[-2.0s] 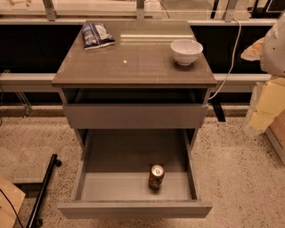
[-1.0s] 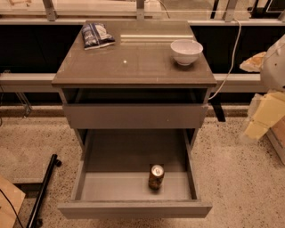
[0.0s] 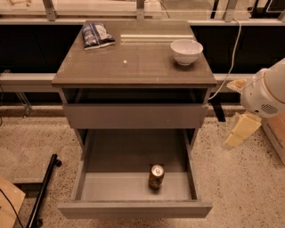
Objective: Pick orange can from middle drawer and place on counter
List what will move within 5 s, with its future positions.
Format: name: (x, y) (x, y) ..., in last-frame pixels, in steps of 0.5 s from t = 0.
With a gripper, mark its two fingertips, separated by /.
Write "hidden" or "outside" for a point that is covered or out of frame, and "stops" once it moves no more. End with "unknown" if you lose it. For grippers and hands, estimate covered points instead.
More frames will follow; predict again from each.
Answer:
robot gripper with yellow fingers: (227, 147)/(227, 85) (215, 156)/(221, 97) (204, 163)/(212, 108) (193, 168)/(204, 118) (187, 171)/(199, 122) (181, 173)/(196, 125) (172, 175)/(187, 131) (166, 176)/(180, 137) (163, 179)/(177, 142) (159, 185)/(174, 147) (154, 189)/(168, 153)

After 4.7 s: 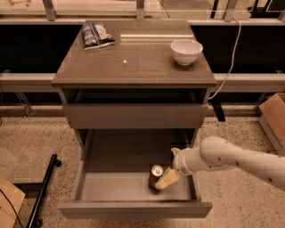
orange can: (156, 177) (156, 177) (156, 177) (156, 177) (156, 176) (158, 174) (167, 164) (178, 144) (187, 109) (191, 83) (191, 78)
robot gripper with yellow fingers: (157, 187)/(171, 150) (152, 189)/(167, 155) (149, 189)/(162, 159) (148, 187)/(159, 163) (149, 182)/(157, 164) (151, 177)/(157, 163) (159, 166)/(165, 152) (170, 148)/(176, 132) (178, 115)/(185, 95) (181, 90)/(189, 69) (181, 85)/(189, 64)

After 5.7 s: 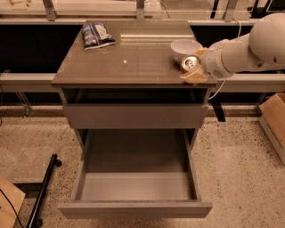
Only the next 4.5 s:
orange can: (191, 70) (181, 62) (171, 53) (163, 52) (161, 55) (164, 52) (163, 51) (162, 55) (157, 64) (152, 70)
robot gripper with yellow fingers: (181, 77)/(190, 56) (171, 67)/(180, 47) (162, 57)/(171, 39) (155, 56)/(165, 38) (153, 58)/(163, 40) (156, 56)/(164, 37) (156, 55)/(163, 35) (155, 60)/(162, 39) (156, 67)/(162, 37) (158, 73)/(163, 34)

